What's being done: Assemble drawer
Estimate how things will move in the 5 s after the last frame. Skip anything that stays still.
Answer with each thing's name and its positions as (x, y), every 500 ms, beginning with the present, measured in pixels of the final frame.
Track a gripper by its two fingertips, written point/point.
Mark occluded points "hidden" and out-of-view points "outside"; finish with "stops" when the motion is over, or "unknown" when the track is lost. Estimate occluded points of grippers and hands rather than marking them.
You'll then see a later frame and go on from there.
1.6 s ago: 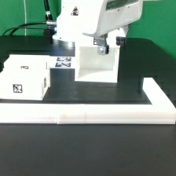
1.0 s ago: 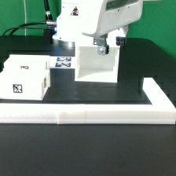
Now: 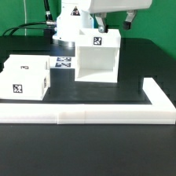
white drawer housing: (98, 55) (98, 55) (98, 55) (98, 55) (98, 55) (100, 56) (101, 57) (107, 66) (106, 73) (108, 72) (112, 70)
gripper: (106, 32)/(125, 29) (109, 33)/(133, 32) (104, 32)/(129, 32) (106, 38)/(130, 38) (117, 38)/(123, 38) (119, 38)/(121, 38) (120, 40)/(122, 40) (130, 48)/(131, 48) (129, 54)/(130, 53) (132, 53)/(134, 53) (140, 54)/(142, 54)

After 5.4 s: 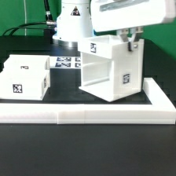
white drawer housing: (111, 67) (118, 67) (125, 69) (131, 73) (135, 76) stops
gripper: (130, 50)/(132, 50) (130, 53)/(131, 53) (139, 59)/(140, 59) (146, 68)/(147, 68) (145, 66)/(150, 68) (142, 64)/(155, 67) (130, 49)/(151, 47) (120, 35)/(148, 28) (95, 33)/(131, 26) (72, 36)/(106, 30) (44, 44)/(76, 40)

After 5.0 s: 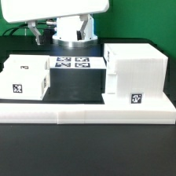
white drawer with knob: (23, 84) (23, 84) (23, 84) (23, 84) (23, 84) (23, 84) (22, 84) (24, 80) (29, 75) (34, 74) (41, 75)
gripper: (44, 44)/(76, 40) (38, 49)/(69, 45) (36, 62)/(64, 60) (32, 67)/(61, 65) (29, 81)/(57, 81) (29, 86)/(56, 86) (37, 86)/(47, 86) (42, 86)/(44, 86) (52, 75)/(54, 75) (53, 73)/(55, 73) (58, 74)/(60, 73)

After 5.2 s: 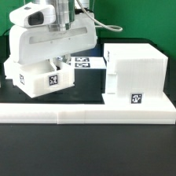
white drawer with knob: (43, 76) (51, 80) (58, 84) (64, 86) (66, 86) (66, 87) (69, 88) (75, 91) (81, 93) (86, 94) (92, 94)
gripper: (57, 74)/(59, 74) (62, 78)/(63, 78) (58, 79)/(59, 78) (59, 80)/(60, 79) (59, 82)/(59, 81) (60, 82)/(60, 81) (65, 86)/(65, 85) (72, 88)/(73, 88) (76, 89)/(76, 88) (79, 90)/(79, 89) (80, 91)/(80, 90)

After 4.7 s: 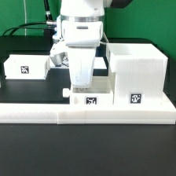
white drawer with knob: (90, 94) (94, 94) (96, 95) (97, 95) (99, 95) (99, 95) (99, 95) (99, 95) (99, 95) (101, 94) (101, 94)
gripper: (81, 90)/(81, 90) (84, 91)/(84, 90) (85, 91)/(85, 90) (89, 92)/(89, 91) (89, 92)/(89, 91) (88, 92)/(88, 86) (86, 77)/(86, 66) (73, 66)/(76, 55) (53, 85)/(54, 72) (68, 96)/(68, 81) (69, 98)/(68, 83)

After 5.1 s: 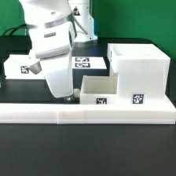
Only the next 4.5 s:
white drawer with knob: (101, 94) (108, 95) (131, 95) stops
gripper: (68, 100)/(68, 85) (80, 102)/(78, 86) (102, 106)/(98, 89) (94, 106)/(91, 89) (57, 82)/(57, 70) (48, 78)/(51, 69) (45, 79)/(51, 70) (29, 65)/(47, 58) (27, 66)/(50, 60) (29, 62)/(54, 60)

